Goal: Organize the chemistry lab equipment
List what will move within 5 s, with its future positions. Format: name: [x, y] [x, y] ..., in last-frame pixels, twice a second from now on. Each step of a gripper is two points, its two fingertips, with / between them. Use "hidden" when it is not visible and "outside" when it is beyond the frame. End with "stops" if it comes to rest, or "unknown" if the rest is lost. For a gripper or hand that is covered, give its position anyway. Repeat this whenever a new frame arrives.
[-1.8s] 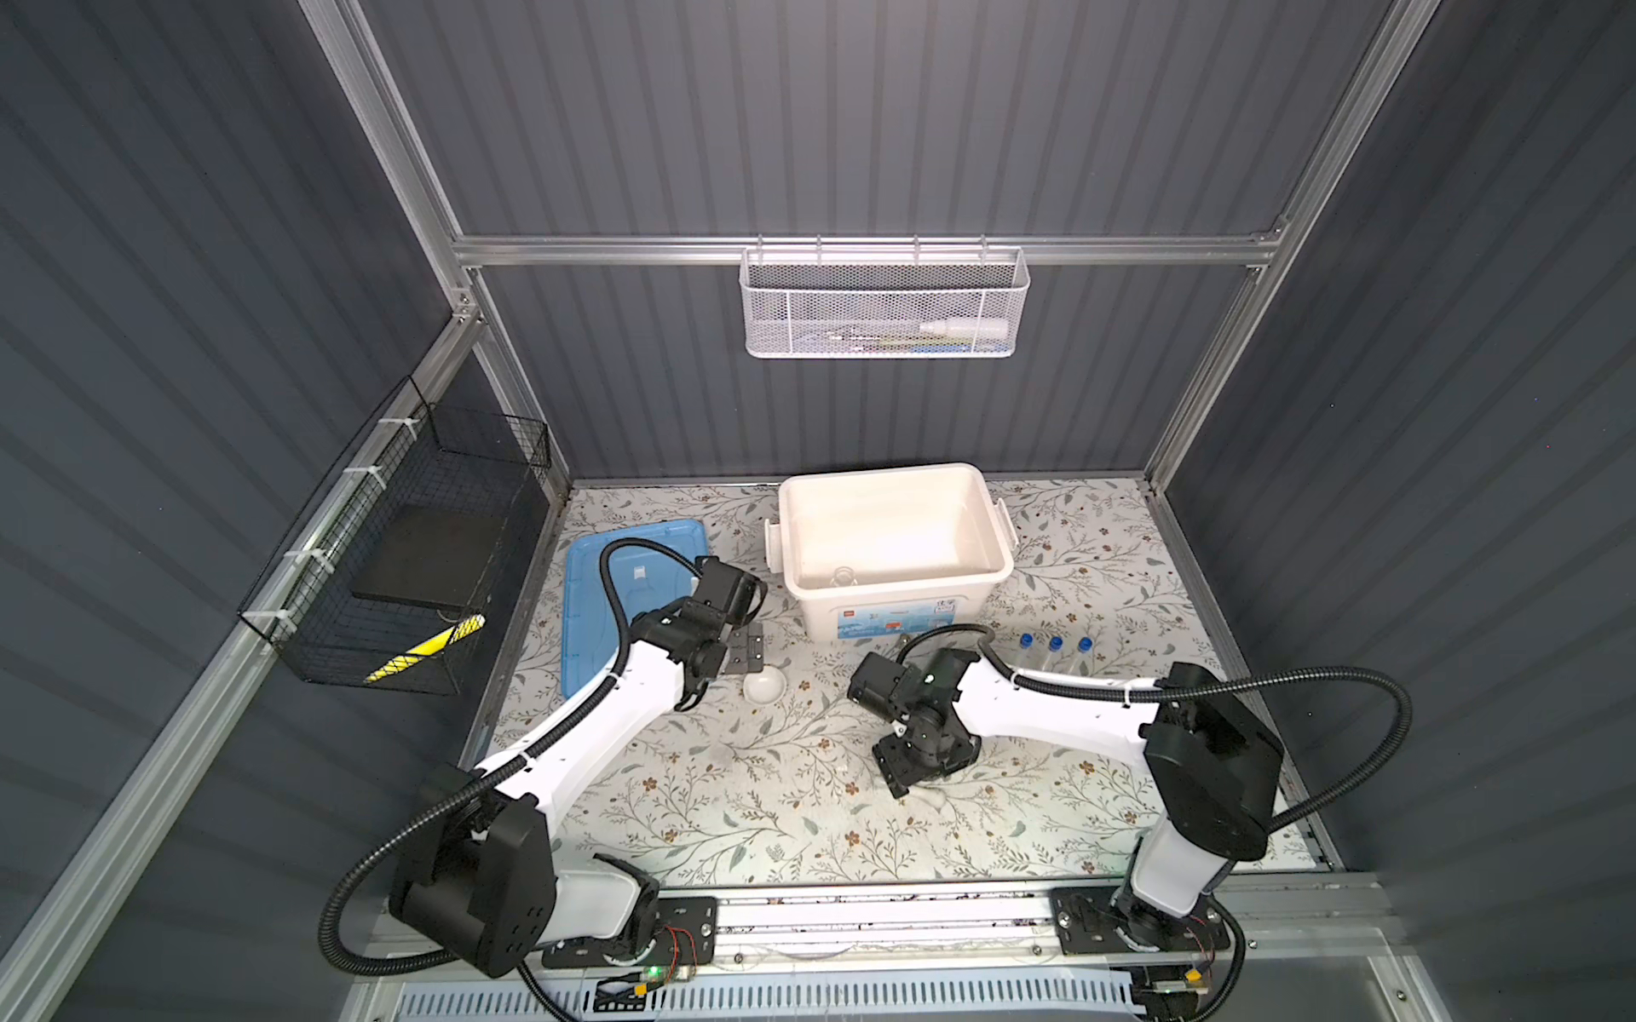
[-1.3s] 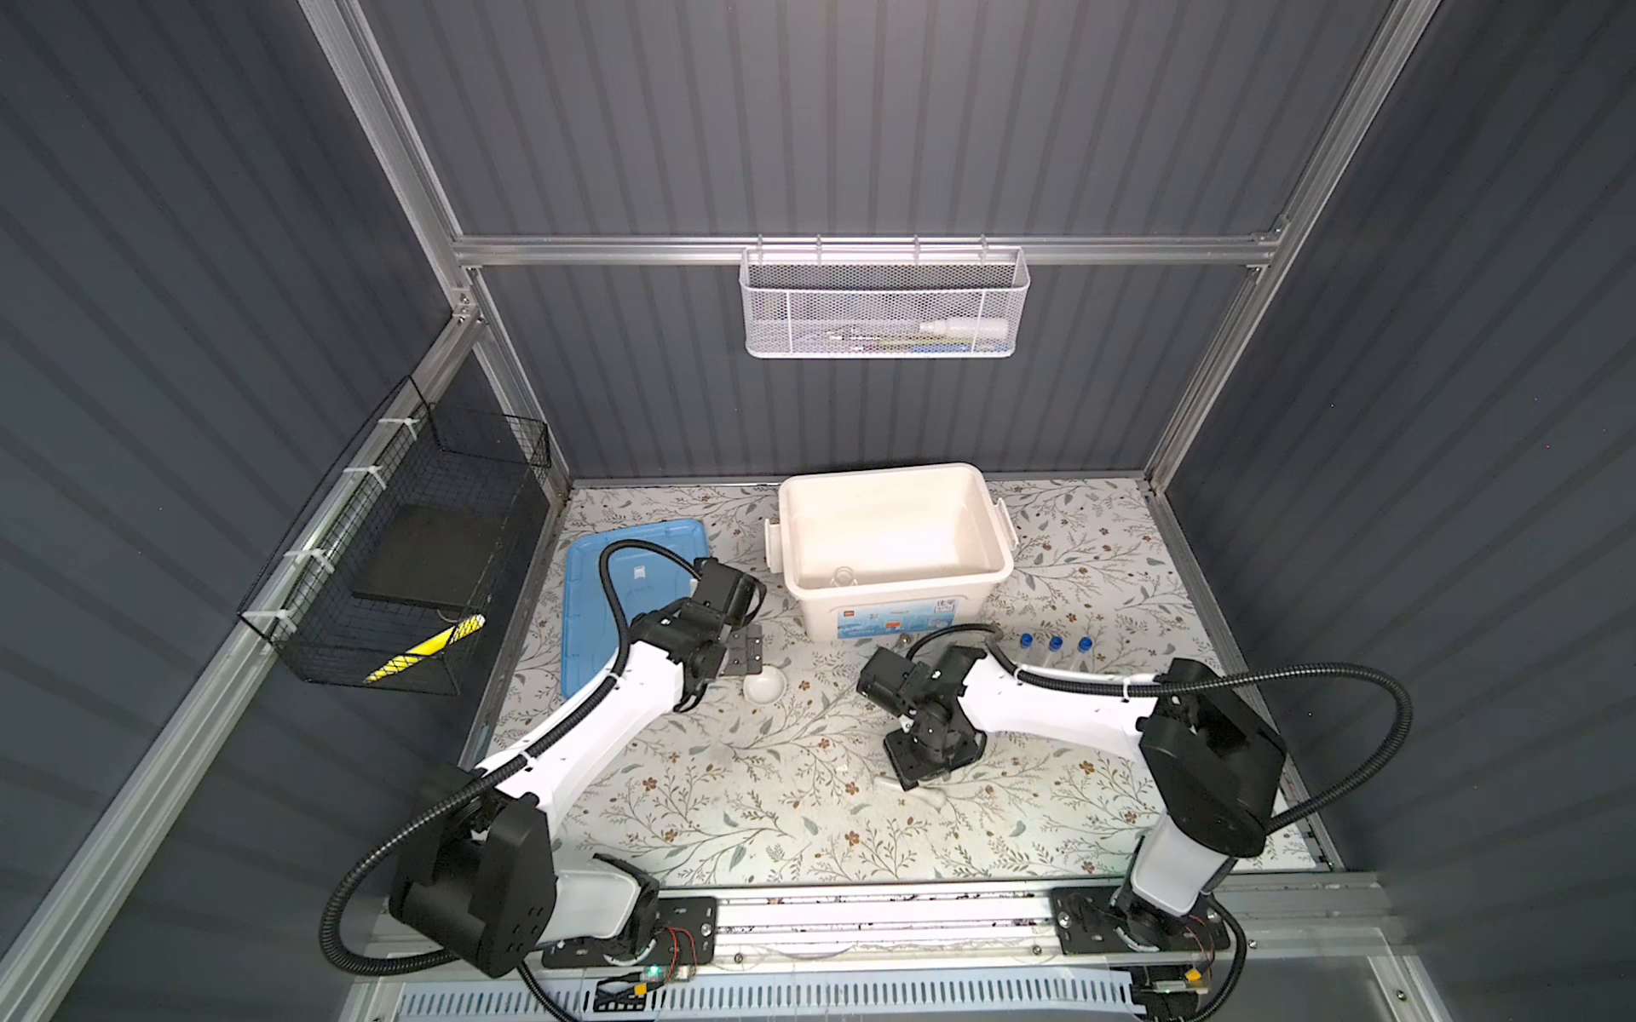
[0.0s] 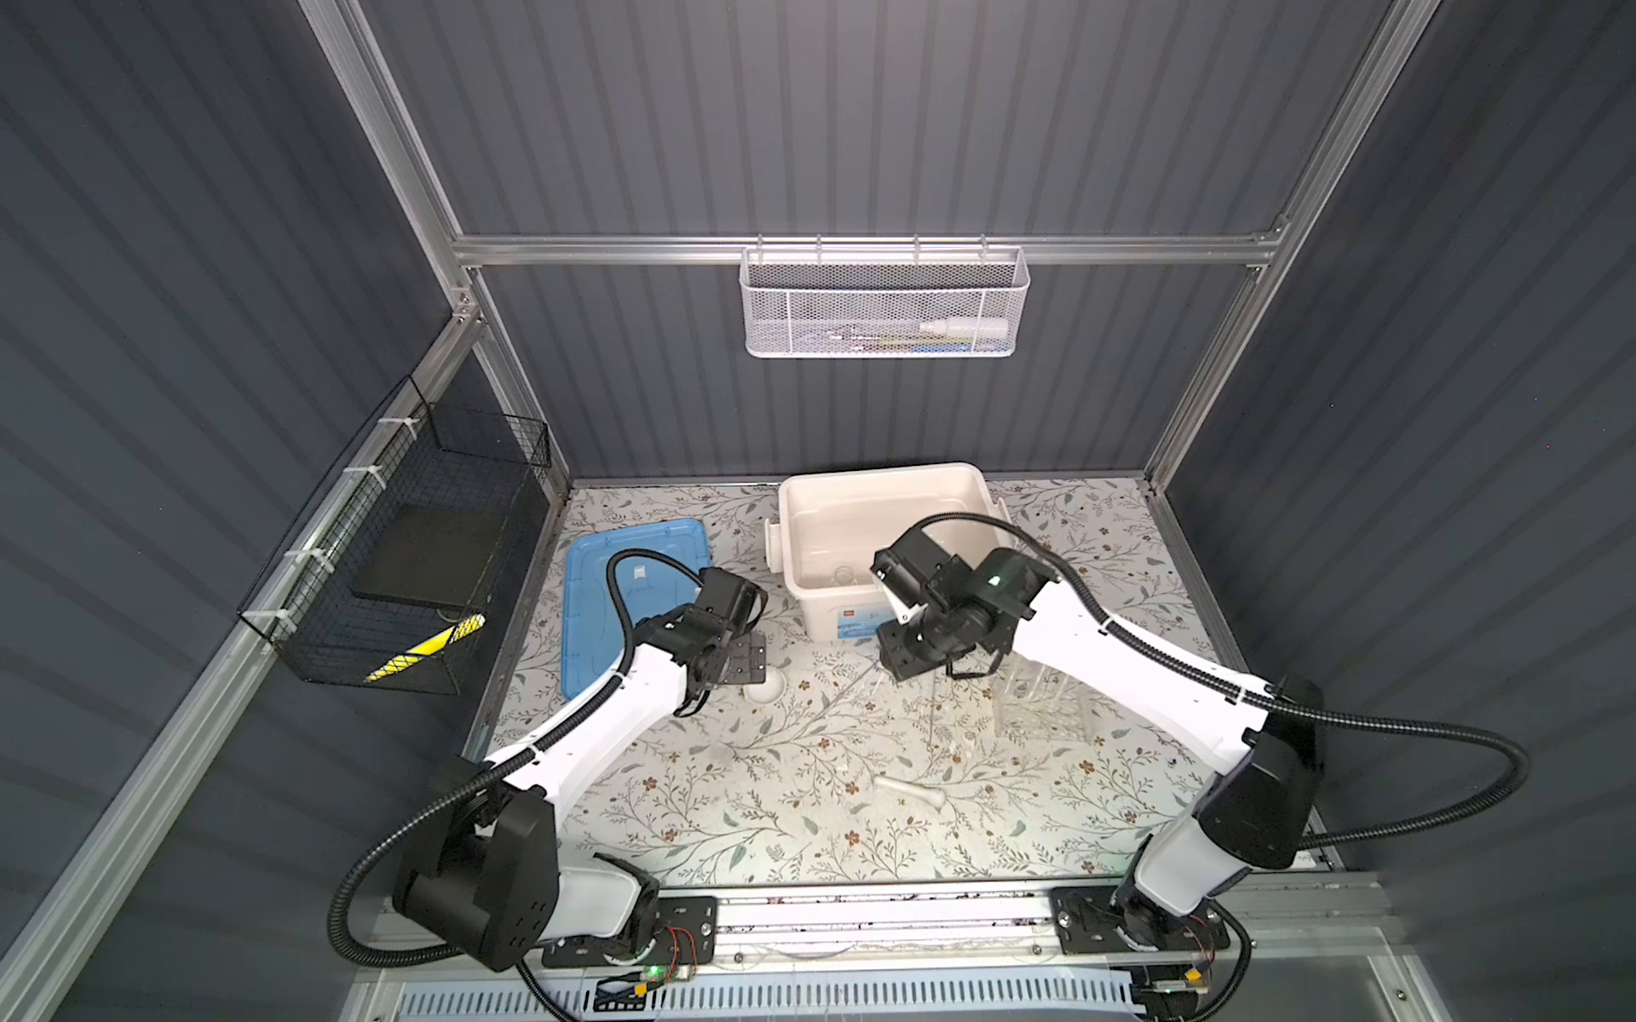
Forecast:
robot's left gripper: [680, 657]/[745, 657] [697, 671]/[760, 672] [701, 678]/[763, 681] [705, 679]/[765, 682] [706, 678]/[765, 683] [707, 678]/[765, 683] [714, 671]/[770, 675] [727, 674]/[773, 677] [727, 677]/[779, 681] [734, 678]/[790, 683] [744, 684]/[793, 690]
robot's right gripper: [886, 660]/[912, 650] [884, 556]/[910, 546] [865, 540]/[888, 532] [912, 553]/[936, 547] [937, 569]/[960, 562] [939, 590]/[962, 583] [939, 599]/[963, 591] [933, 601]/[963, 592] [930, 579]/[966, 569] [925, 556]/[967, 547] [929, 539]/[973, 531]

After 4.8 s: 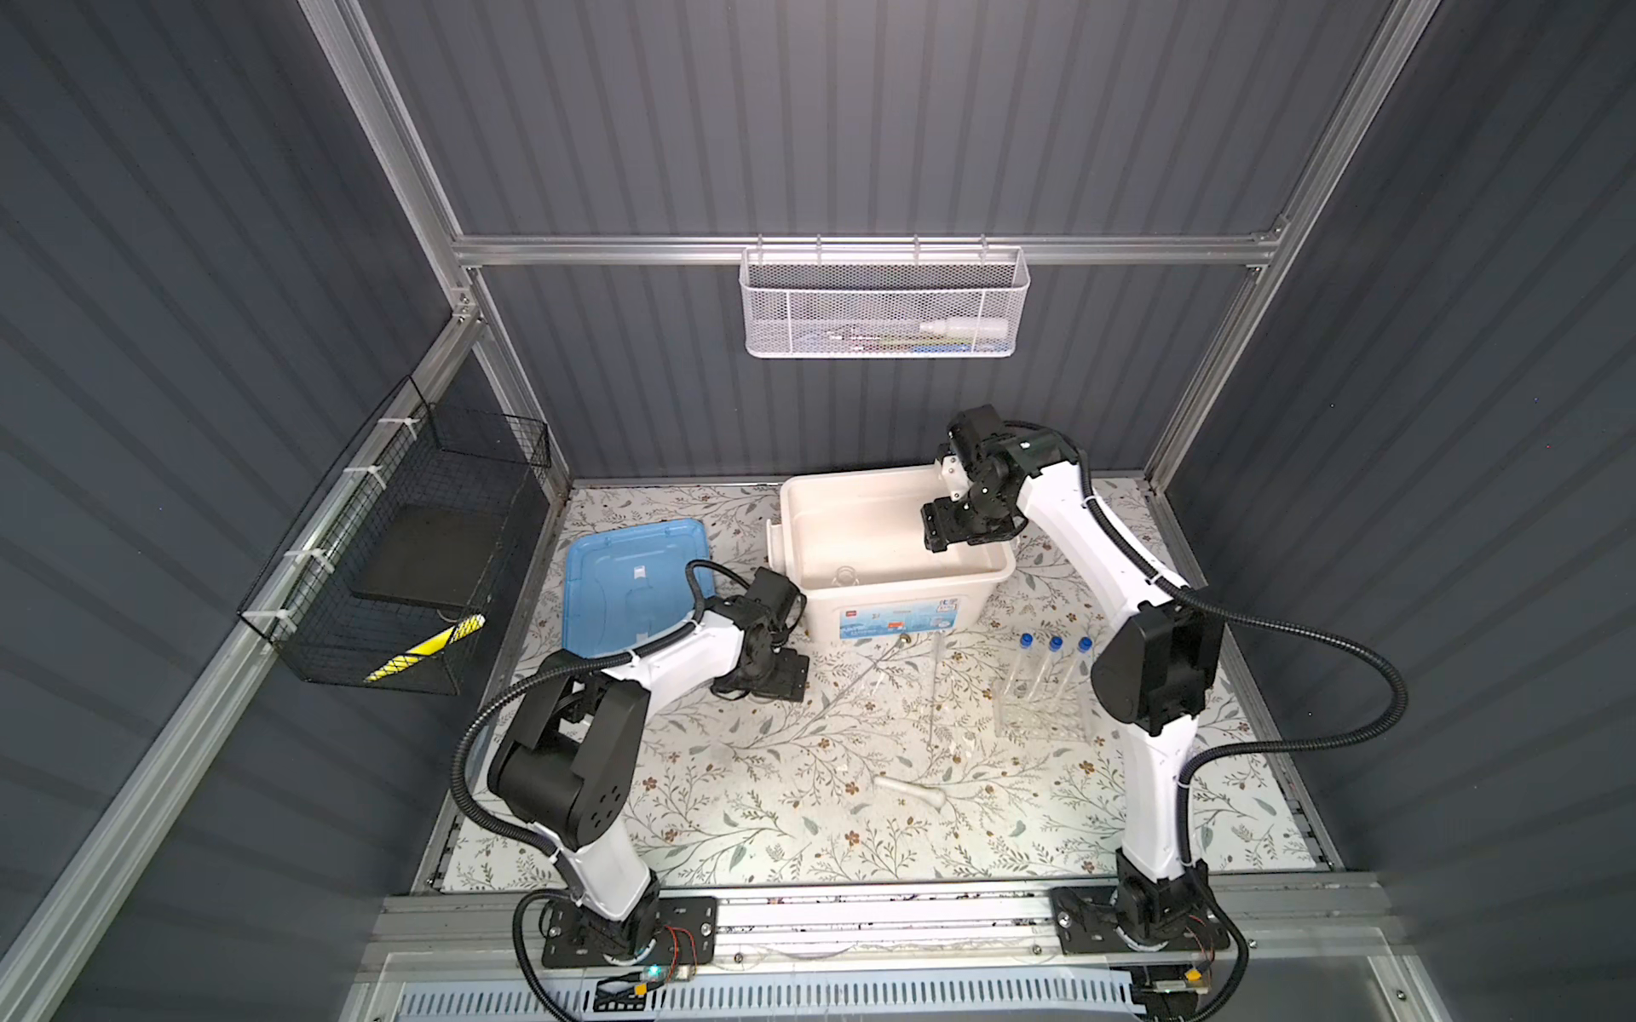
robot's left gripper: [744, 682]/[795, 689] [746, 684]/[790, 690] [747, 686]/[787, 692] [745, 670]/[785, 675] [744, 586]/[788, 590] [778, 520]/[821, 525] [816, 508]/[854, 514] [825, 529]/[861, 537] [827, 545]/[861, 557] [825, 556]/[858, 569] [820, 557]/[856, 573]
robot's right gripper: [926, 544]/[970, 536] [931, 544]/[975, 537] [939, 538]/[985, 533] [948, 541]/[993, 538] [967, 535]/[1014, 533] [982, 554]/[1028, 553] [977, 561]/[1020, 561] stops

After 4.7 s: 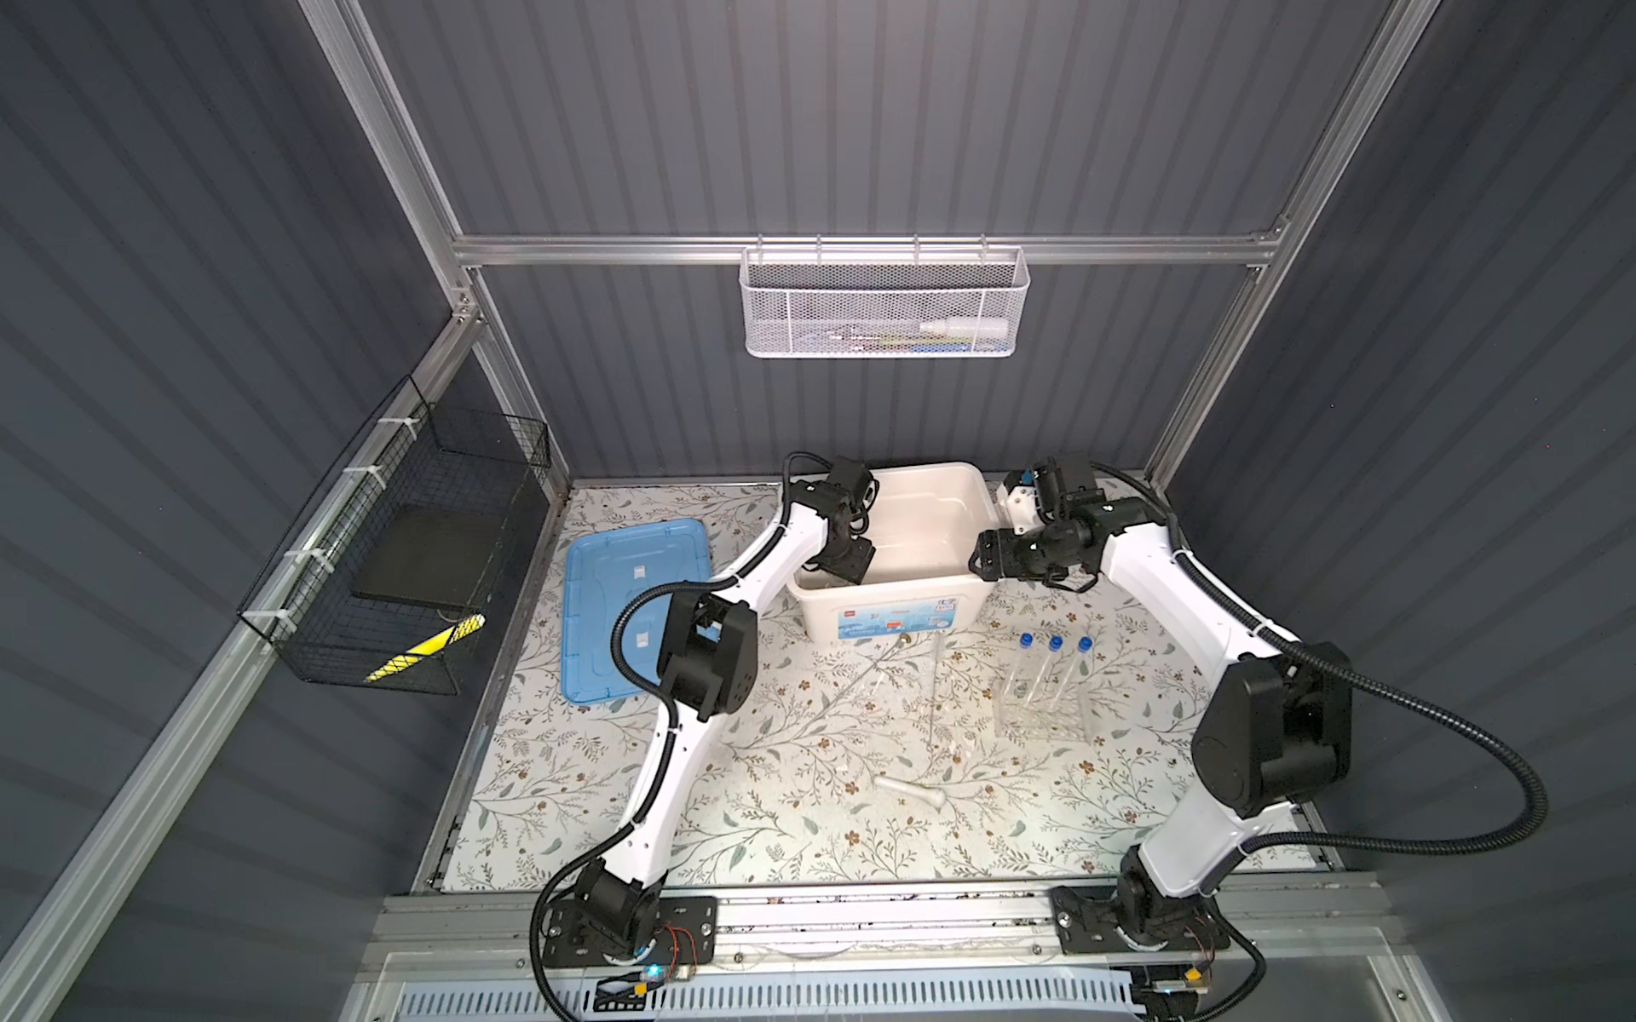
robot's left gripper: [823, 558]/[856, 572] [818, 556]/[857, 574] [817, 540]/[868, 560] [823, 493]/[881, 517] [808, 587]/[866, 621] [810, 661]/[856, 690] [819, 691]/[847, 709] [840, 692]/[851, 700] stops
robot's right gripper: [971, 565]/[1012, 565] [971, 565]/[1013, 565] [989, 552]/[1033, 549] [988, 585]/[1038, 584] [990, 587]/[1053, 587] [997, 578]/[1060, 579] [1004, 587]/[1067, 590] stops

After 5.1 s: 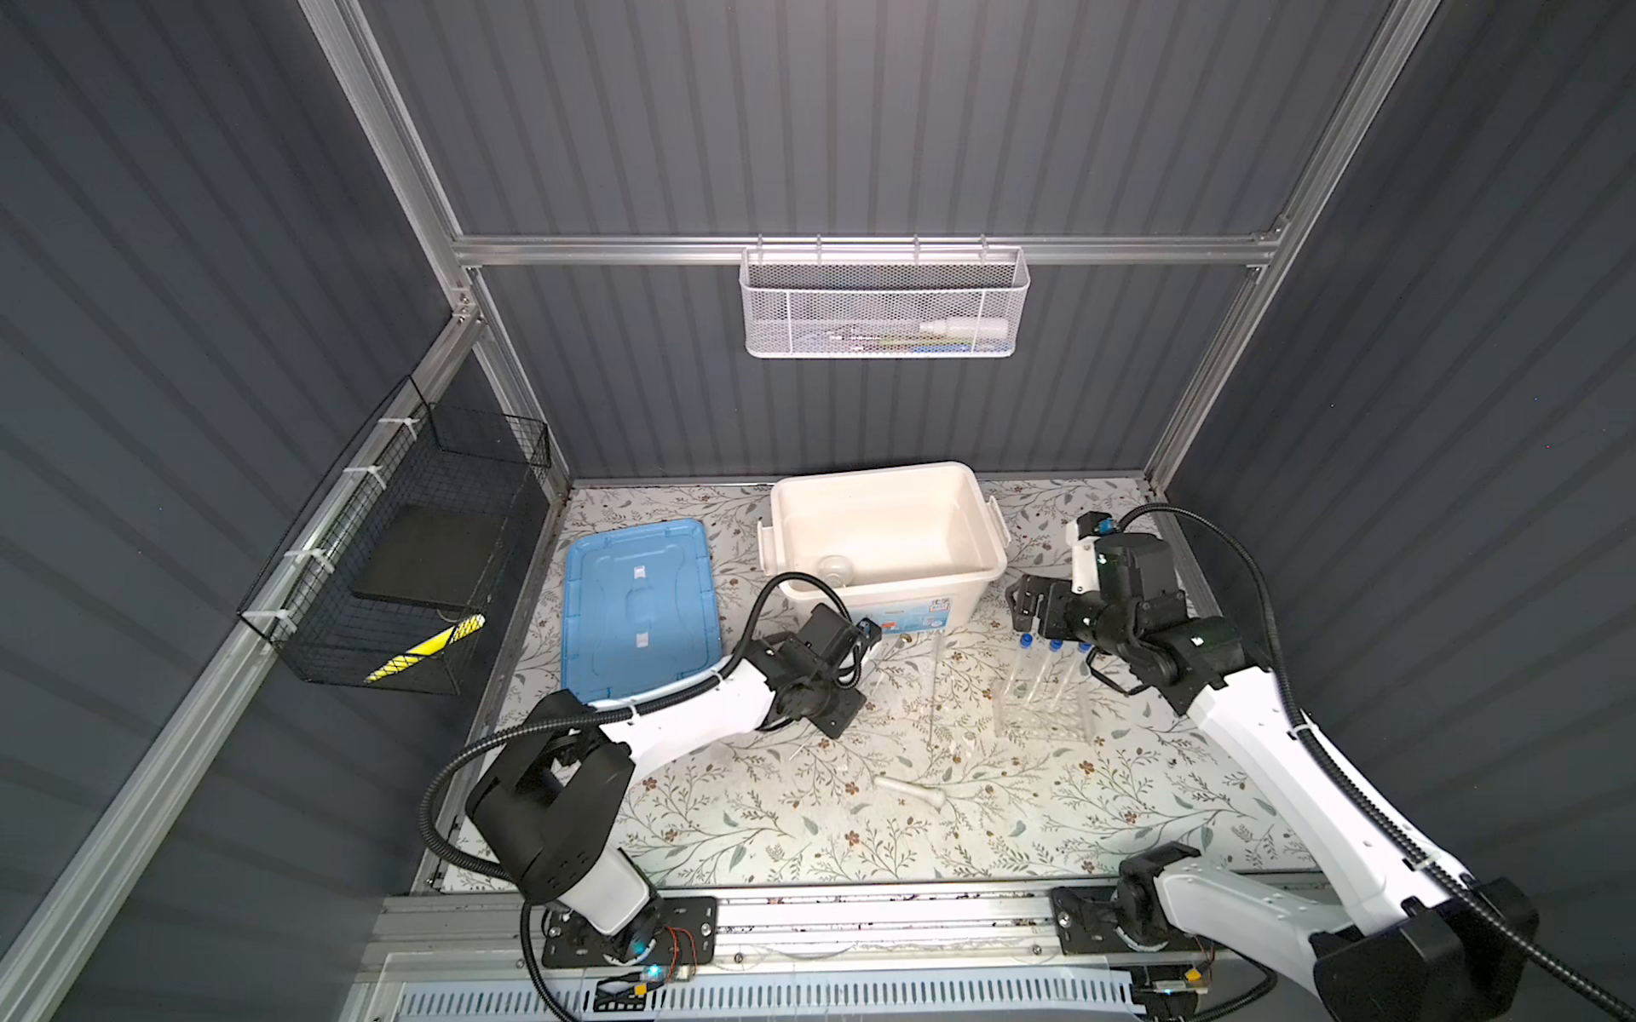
thin metal spoon with brass tip: [864, 667] [887, 621] [893, 555] [882, 538] [872, 552] hidden hidden [859, 562] stops
robot's left gripper: [845, 702]/[845, 702] [859, 657]/[860, 658] [880, 557]/[882, 558] [887, 531]/[888, 532] [880, 535]/[900, 554] [883, 501]/[936, 548] [893, 594]/[952, 614] [905, 668]/[949, 678] [913, 695]/[945, 703] [922, 699]/[934, 703] [922, 702]/[922, 702]

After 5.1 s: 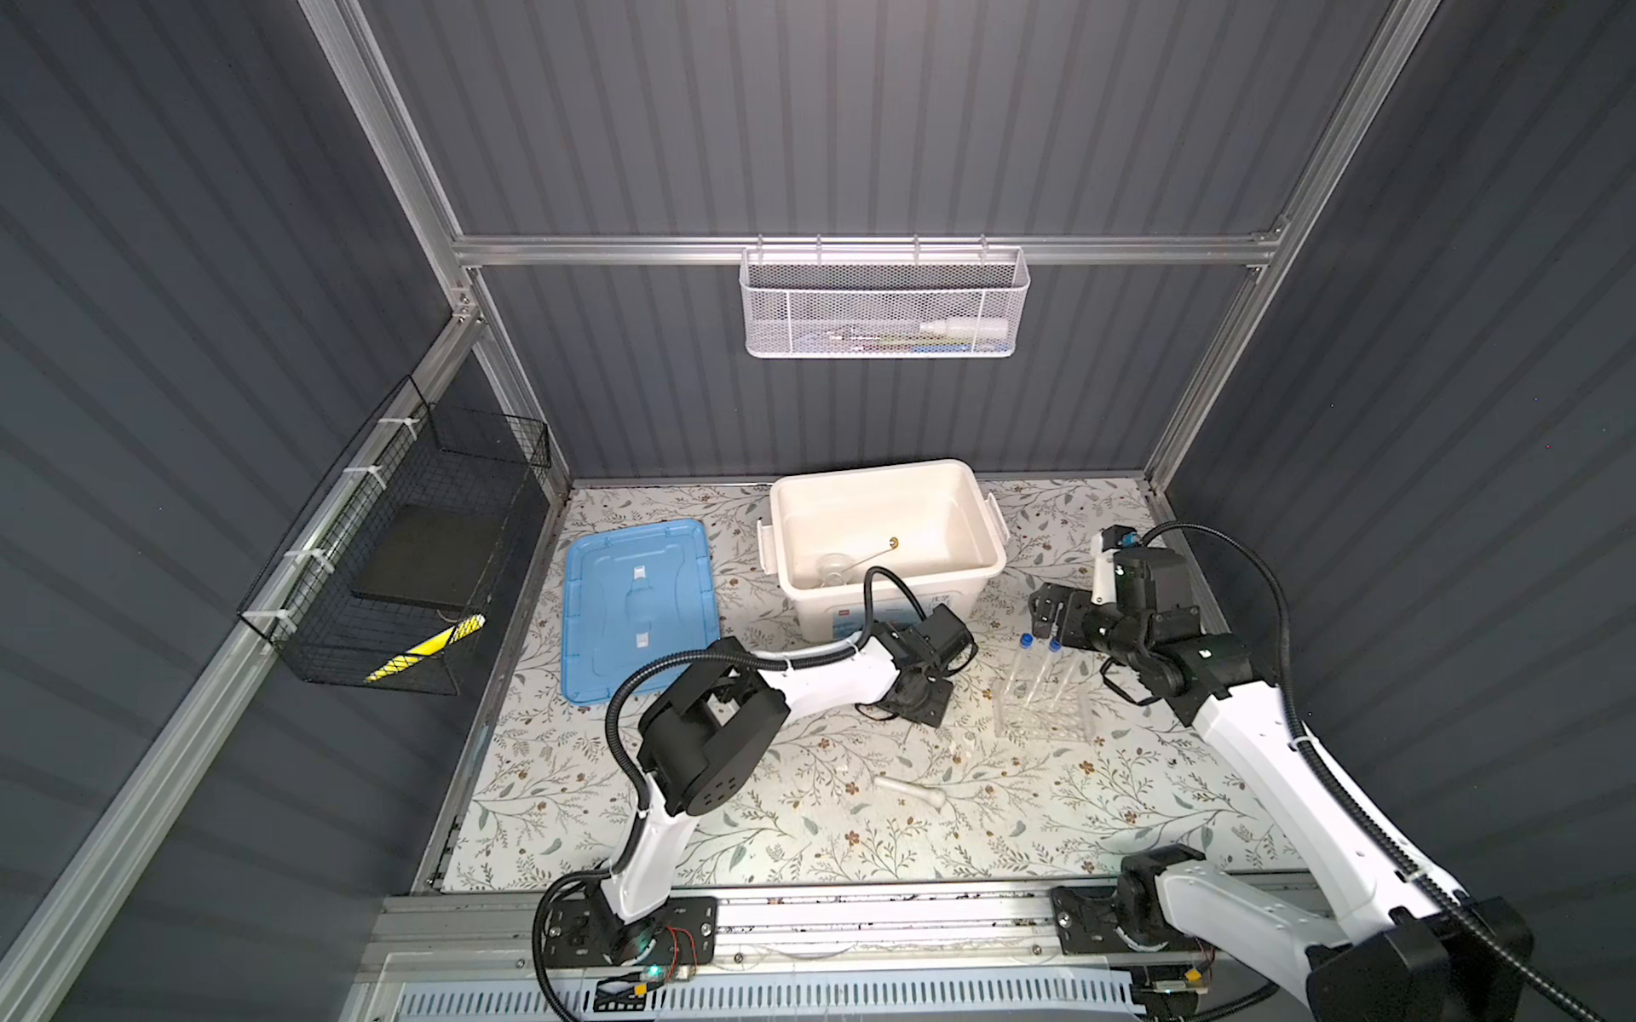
clear glass rod: [933, 692] [930, 690] [930, 664] [929, 603] [912, 567] [895, 531] hidden hidden hidden hidden hidden
robot's left gripper: [919, 704]/[919, 704] [907, 710]/[907, 710] [899, 674]/[899, 674] [892, 575]/[892, 575] [883, 542]/[883, 542] [883, 544]/[883, 544] [883, 572]/[883, 572] [874, 560]/[894, 579] [872, 472]/[918, 515] [904, 604]/[935, 670] [909, 727]/[933, 794]
robot's right gripper: [1034, 599]/[1097, 610] [1028, 600]/[1089, 610] [1027, 590]/[1088, 601] [1013, 579]/[1072, 589] [1007, 573]/[1064, 584] [1000, 573]/[1056, 583] [1000, 573]/[1056, 583] [1002, 572]/[1058, 582] [1010, 575]/[1067, 585] [1020, 576]/[1079, 587] [1023, 581]/[1083, 592]

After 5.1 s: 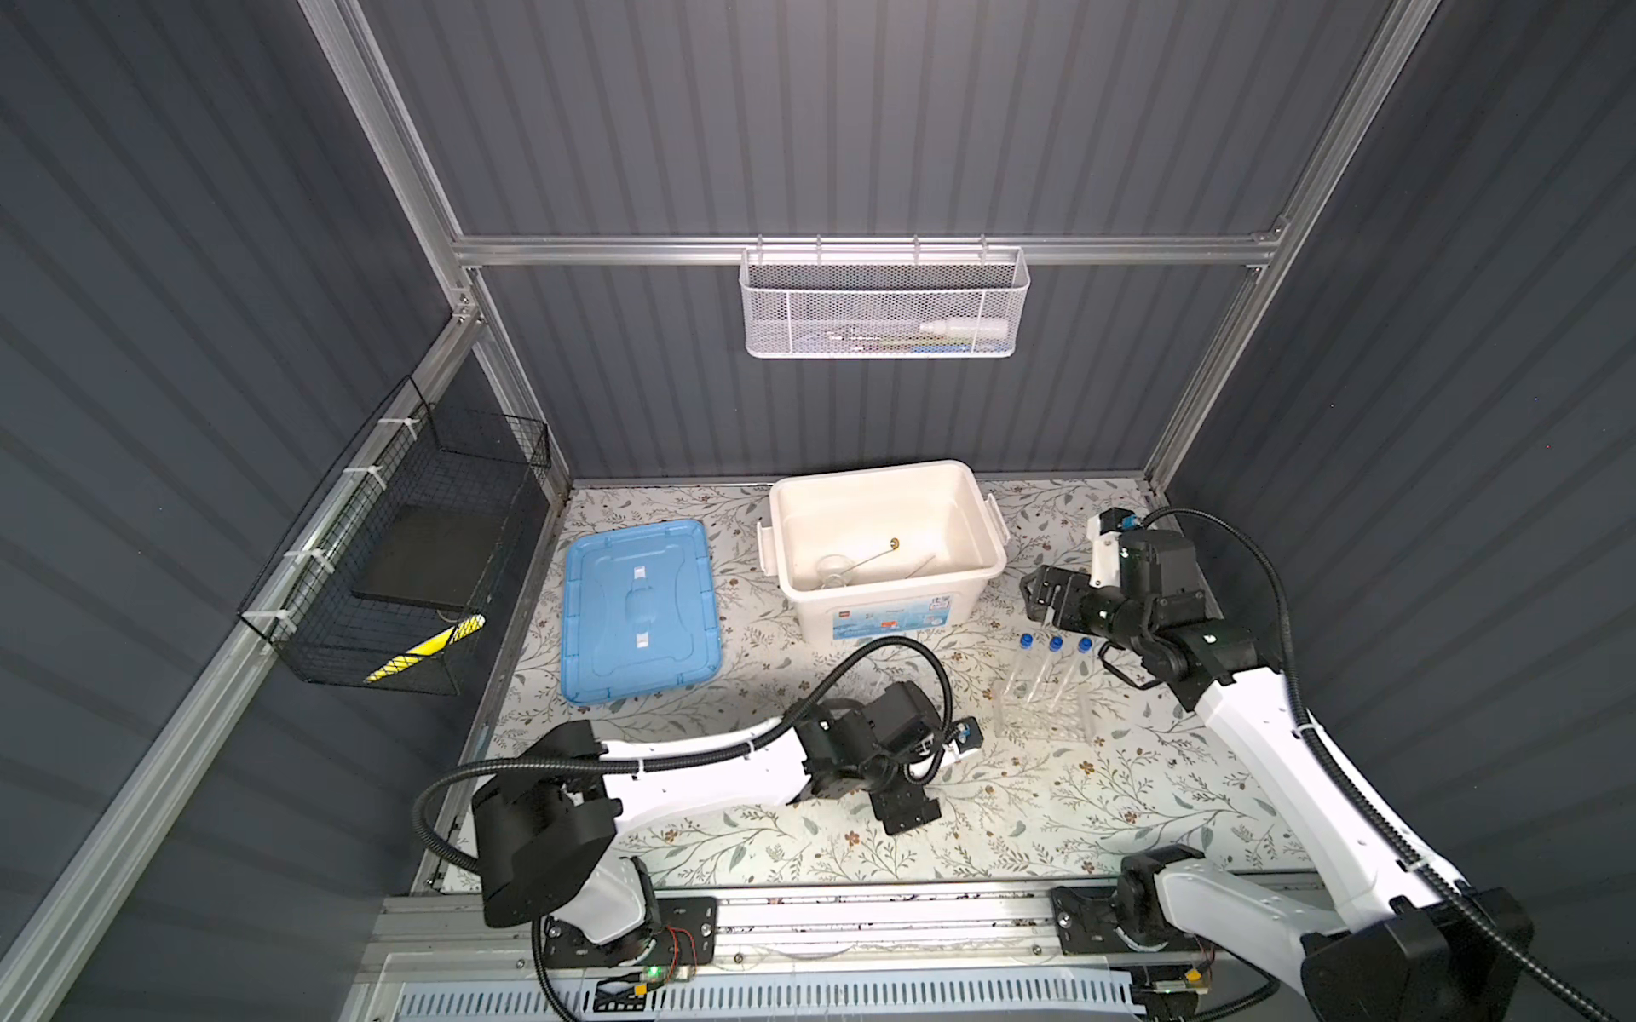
robot's left gripper: [912, 741]/[933, 804] [911, 763]/[924, 809] [913, 774]/[919, 796] [900, 751]/[903, 759] [917, 655]/[922, 663] [904, 531]/[909, 538] [893, 533]/[898, 539] [899, 557]/[904, 562] [899, 574]/[903, 579] [894, 576]/[907, 591] [894, 516]/[924, 549]

